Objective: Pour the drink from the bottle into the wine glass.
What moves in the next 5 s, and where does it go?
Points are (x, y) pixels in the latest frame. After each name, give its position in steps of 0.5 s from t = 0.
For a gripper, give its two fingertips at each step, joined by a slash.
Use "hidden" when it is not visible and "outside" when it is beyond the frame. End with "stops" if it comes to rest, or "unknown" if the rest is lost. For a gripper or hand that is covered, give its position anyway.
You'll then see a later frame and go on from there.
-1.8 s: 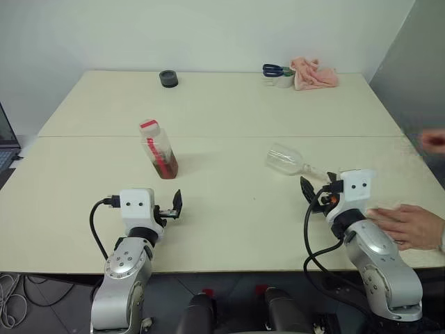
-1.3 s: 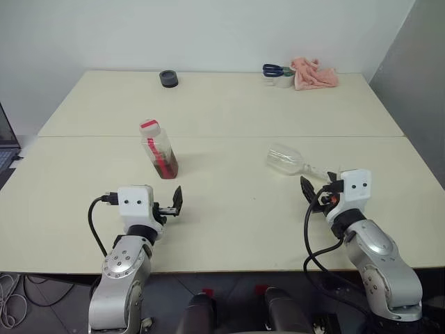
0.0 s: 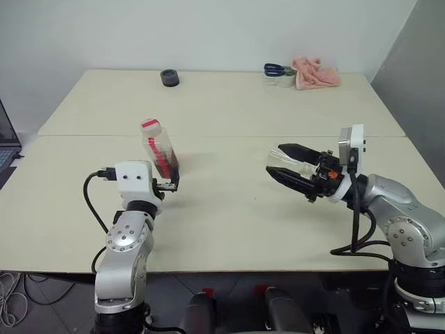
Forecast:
clear bottle of amber drink: (160, 152) (160, 152) (160, 152) (160, 152) (160, 152) (161, 152) (171, 149) (195, 142) (225, 142) (237, 147) (248, 152)
white bottle cap with red stripe: (149, 127) (149, 127) (149, 127) (149, 127) (150, 127) (151, 127) (162, 124) (189, 114) (225, 113) (238, 117) (251, 122)
left gripper: (138, 166)/(176, 166) (137, 153)/(175, 152) (136, 140)/(173, 139) (134, 132)/(172, 131) (137, 132)/(172, 131) (141, 135)/(172, 133) (154, 133)/(183, 133) (180, 124)/(207, 127) (215, 123)/(239, 129) (227, 131)/(250, 139) (237, 137)/(261, 147)
right gripper: (266, 168)/(278, 146) (266, 166)/(279, 146) (266, 165)/(280, 146) (266, 163)/(282, 146) (267, 163)/(283, 146) (267, 163)/(283, 147) (262, 155)/(279, 139) (247, 133)/(267, 118) (229, 115)/(251, 99) (228, 116)/(248, 103) (230, 118)/(247, 108)

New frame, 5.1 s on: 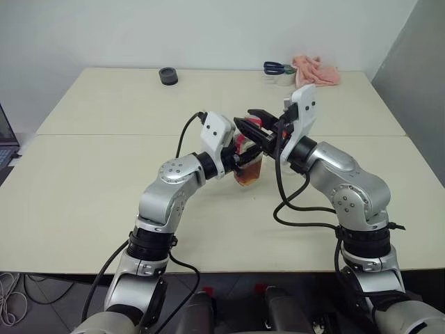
clear bottle of amber drink: (248, 154) (246, 158) (231, 157) (240, 147) (244, 144) (250, 142) (250, 141) (246, 144) (234, 160) (244, 161) (247, 159)
white bottle cap with red stripe: (252, 124) (243, 118) (232, 120) (242, 114) (246, 112) (251, 110) (252, 109) (249, 110) (233, 116) (245, 124) (250, 125)
left gripper: (238, 138)/(262, 148) (254, 135)/(268, 152) (244, 135)/(252, 154) (238, 131)/(256, 143) (236, 129)/(258, 140) (240, 128)/(262, 139) (241, 127)/(264, 138) (242, 129)/(262, 143) (249, 137)/(258, 158) (251, 138)/(266, 157) (252, 137)/(269, 154)
right gripper: (234, 118)/(248, 110) (224, 120)/(227, 103) (266, 140)/(268, 113) (232, 115)/(254, 92) (222, 106)/(253, 84) (228, 107)/(257, 91) (231, 110)/(255, 96) (228, 113)/(247, 100) (216, 126)/(217, 106) (233, 125)/(249, 98) (239, 121)/(262, 93)

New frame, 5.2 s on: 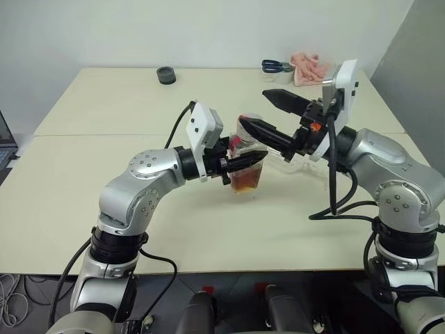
clear bottle of amber drink: (247, 157) (247, 157) (247, 157) (247, 155) (247, 154) (247, 154) (248, 154) (249, 154) (250, 154) (252, 156) (256, 158)
white bottle cap with red stripe: (250, 125) (250, 125) (250, 124) (250, 122) (250, 121) (249, 121) (253, 113) (259, 102) (264, 92) (339, 115) (364, 184)
left gripper: (252, 136)/(268, 152) (252, 136)/(268, 152) (251, 135)/(268, 152) (251, 134)/(268, 150) (251, 133)/(268, 149) (251, 133)/(268, 149) (252, 133)/(269, 149) (253, 134)/(270, 150) (254, 134)/(271, 150) (256, 136)/(273, 153) (261, 139)/(277, 155)
right gripper: (239, 118)/(262, 92) (243, 128)/(264, 102) (243, 128)/(264, 102) (244, 130)/(265, 103) (248, 129)/(268, 103) (257, 129)/(277, 104) (254, 118)/(271, 96) (250, 105)/(265, 86) (246, 91)/(258, 76) (323, 109)/(340, 104) (350, 178)/(372, 176)

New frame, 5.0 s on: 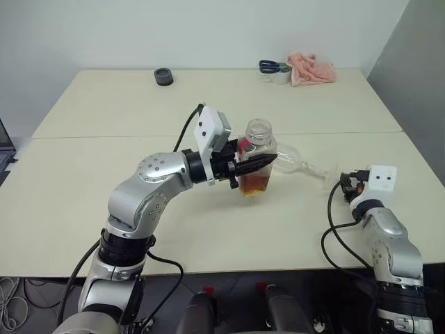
clear bottle of amber drink: (256, 158) (256, 158) (234, 142) (200, 122) (152, 110) (155, 134) (159, 137) stops
white bottle cap with red stripe: (364, 184) (362, 179) (369, 186) (376, 197) (380, 198) hidden hidden hidden (379, 198) stops
clear wine glass: (298, 164) (298, 164) (298, 168) (298, 173) (299, 183) (298, 188) stops
left gripper: (261, 139)/(277, 155) (261, 139)/(277, 155) (232, 123)/(253, 135) (190, 104)/(216, 110) (133, 93)/(163, 92) (137, 118)/(165, 118) (138, 125)/(173, 126) (129, 150)/(168, 150) (198, 185)/(220, 202) (226, 181)/(236, 214) (230, 184)/(241, 218)
right gripper: (350, 178)/(372, 176) (344, 164)/(380, 163) (315, 149)/(342, 136) (282, 141)/(297, 115) (261, 159)/(269, 125) (255, 168)/(263, 133) (253, 167)/(262, 131) (258, 176)/(268, 142) (284, 202)/(291, 164) (298, 205)/(298, 171) (301, 203)/(299, 178)

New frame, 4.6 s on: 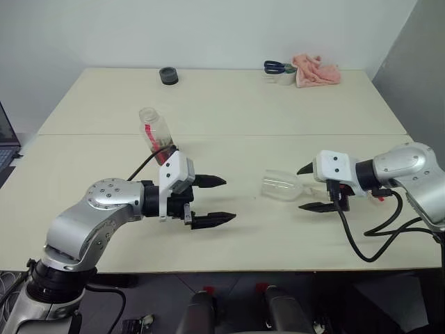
clear wine glass: (296, 189) (296, 190) (297, 192) (296, 193) (265, 150) (256, 135) (271, 153) (248, 135) (253, 133) stops
left gripper: (227, 182)/(236, 215) (231, 185)/(242, 218) (236, 187)/(247, 221) (237, 193)/(249, 228) (201, 190)/(224, 211) (178, 187)/(207, 200) (172, 185)/(202, 197) (169, 186)/(199, 199) (163, 181)/(195, 194) (162, 176)/(194, 189) (151, 176)/(184, 184)
right gripper: (298, 207)/(296, 174) (301, 202)/(300, 178) (304, 198)/(303, 183) (306, 194)/(305, 186) (266, 159)/(271, 155) (248, 147)/(256, 145) (257, 162)/(265, 160) (242, 148)/(250, 145) (240, 152)/(254, 144) (240, 159)/(258, 147) (249, 172)/(267, 155)

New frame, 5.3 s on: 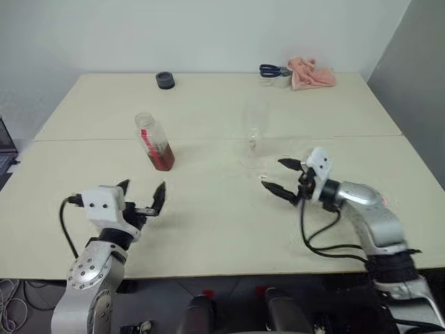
clear bottle of amber drink: (155, 142) (158, 139) (160, 138) (160, 138) (160, 138) (161, 138) (167, 126) (192, 94) (221, 85) (227, 84) (230, 82)
clear wine glass: (254, 131) (257, 132) (261, 131) (261, 131) (261, 131) (261, 131) (265, 131) (263, 130) (259, 129) stops
left gripper: (129, 180)/(165, 181) (122, 163)/(157, 163) (129, 150)/(162, 153) (142, 140)/(173, 146) (150, 129)/(181, 133) (153, 131)/(178, 136) (158, 122)/(181, 127) (184, 88)/(202, 99) (217, 68)/(224, 90) (224, 68)/(227, 90) (230, 67)/(227, 89)
right gripper: (261, 182)/(277, 160) (249, 184)/(257, 152) (245, 180)/(256, 149) (244, 178)/(255, 146) (245, 176)/(257, 145) (245, 175)/(258, 144) (260, 155)/(278, 129) (273, 138)/(298, 117) (271, 131)/(299, 113) stops

